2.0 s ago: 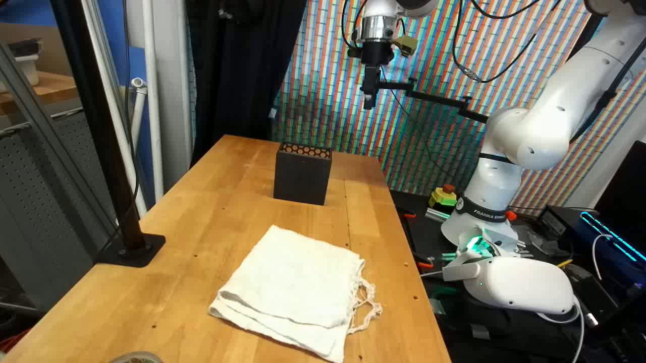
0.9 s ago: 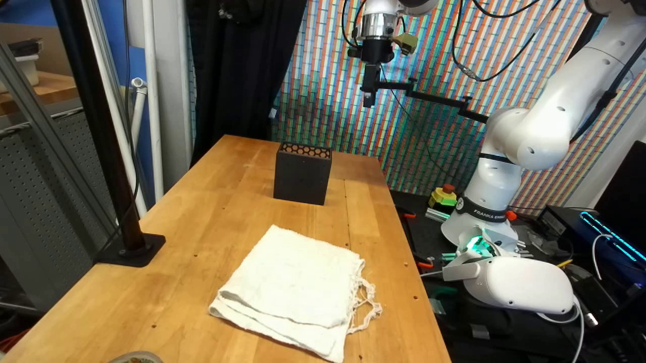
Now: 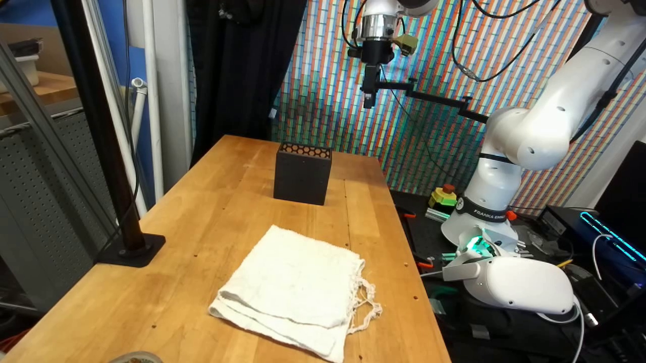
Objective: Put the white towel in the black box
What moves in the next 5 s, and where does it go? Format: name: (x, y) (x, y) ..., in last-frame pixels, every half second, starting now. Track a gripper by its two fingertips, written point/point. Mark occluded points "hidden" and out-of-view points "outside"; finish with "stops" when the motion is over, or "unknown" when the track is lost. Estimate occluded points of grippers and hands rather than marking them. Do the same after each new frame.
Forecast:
gripper: (371, 106)/(368, 109) (362, 112)/(370, 121) (347, 127)/(369, 144) (337, 144)/(369, 161) (337, 146)/(370, 163) (307, 172)/(347, 190) (273, 229)/(323, 245) (266, 294)/(324, 298) (278, 275)/(329, 274) (285, 279)/(333, 274) (281, 270)/(326, 264)

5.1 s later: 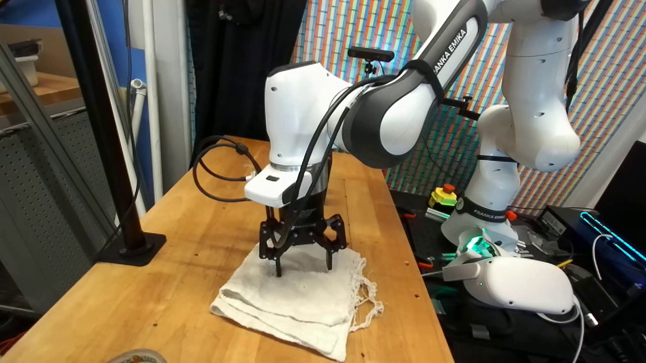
white towel: (294, 290) (281, 287) (269, 284) (259, 278) (282, 221) (306, 165) (312, 150) (310, 156) (308, 162) (313, 165) (322, 158)
gripper: (281, 272)/(327, 266) (277, 282)/(321, 277) (281, 282)/(301, 282) (258, 252)/(266, 254) (278, 177)/(284, 181) (312, 129)/(316, 134) (328, 127)/(332, 130) (320, 115)/(325, 118) (310, 144)/(316, 146) (317, 154)/(322, 156) (327, 142)/(332, 144)

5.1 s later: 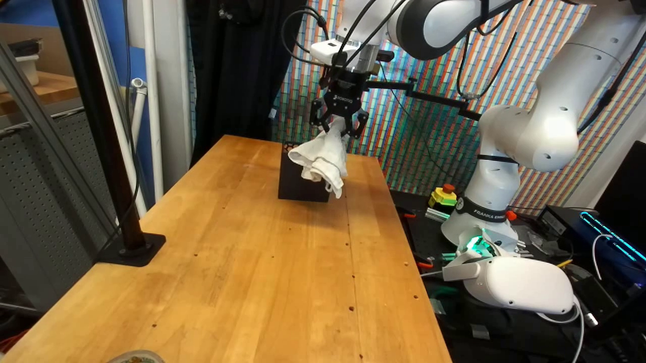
white towel: (323, 157) (321, 161) (315, 162) (310, 166) (308, 169) (311, 167) (318, 164) (315, 152) stops
gripper: (328, 143)/(333, 144) (326, 150)/(331, 151) (315, 149)/(320, 150) (312, 165)/(316, 165) (313, 171)/(318, 172) (312, 165)/(317, 166) (314, 144)/(337, 152) (318, 117)/(349, 132) (323, 112)/(343, 123) (333, 134)/(336, 135) (334, 147)/(337, 148)

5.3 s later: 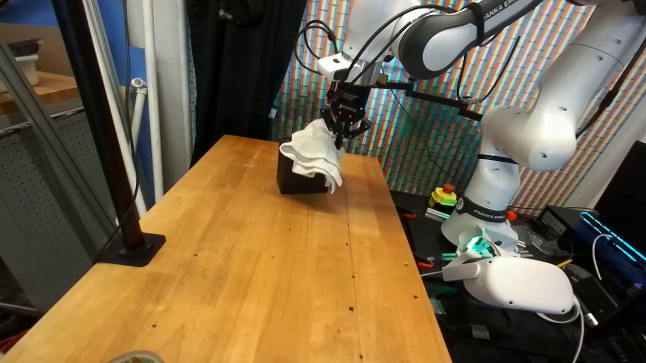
white towel: (314, 152) (313, 152) (310, 152) (306, 153) (304, 154) (307, 156) (307, 156) (301, 155) (274, 163) (263, 162) (254, 158)
black box: (305, 166) (305, 166) (305, 166) (304, 166) (304, 167) (304, 167) (304, 167) (302, 172) (286, 184) (276, 185) (268, 185)
gripper: (336, 146)/(338, 147) (330, 137)/(332, 138) (313, 133)/(315, 135) (302, 141)/(304, 143) (308, 151)/(310, 152) (311, 161)/(314, 162) (312, 162)/(314, 163) (309, 165)/(311, 166) (289, 168)/(290, 170) (267, 149)/(267, 151) (262, 120)/(264, 126)

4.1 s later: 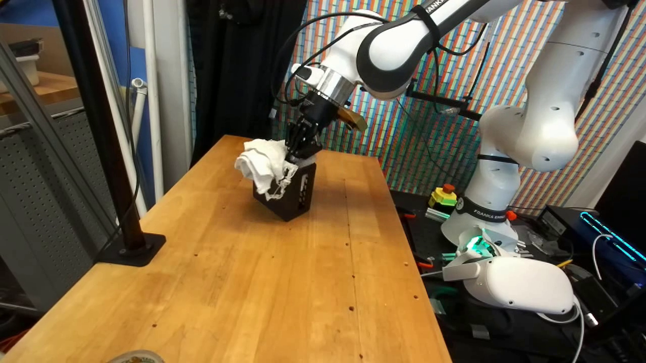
white towel: (271, 164) (262, 161) (254, 158) (254, 158) (254, 158) (254, 159) (252, 160) (249, 157) (251, 149) (274, 146) (292, 155)
black box: (284, 186) (275, 185) (268, 185) stops
gripper: (285, 168)/(286, 169) (266, 146)/(267, 148) (260, 116)/(262, 123) (246, 105)/(252, 127) (243, 120)/(248, 142) (233, 139)/(238, 161) (229, 155)/(232, 165) (225, 155)/(226, 158) (228, 142)/(229, 146) (254, 130)/(256, 134) (276, 144)/(278, 148)

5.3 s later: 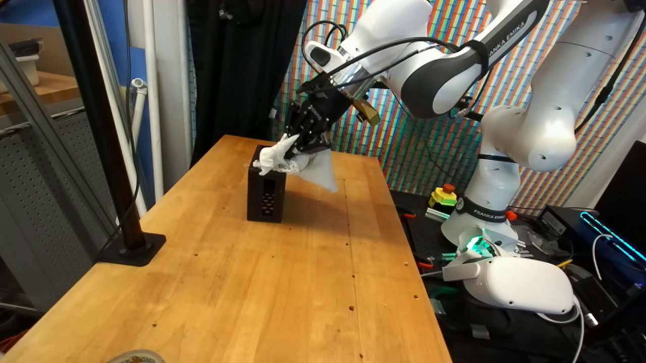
gripper: (283, 154)/(286, 158) (285, 149)/(287, 152) (273, 146)/(275, 150) (271, 157)/(273, 160) (270, 167)/(272, 170) (272, 173)/(274, 175) (274, 184)/(275, 186) (272, 180)/(276, 186) (264, 157)/(275, 174) (262, 128)/(278, 151) (284, 120)/(300, 147)

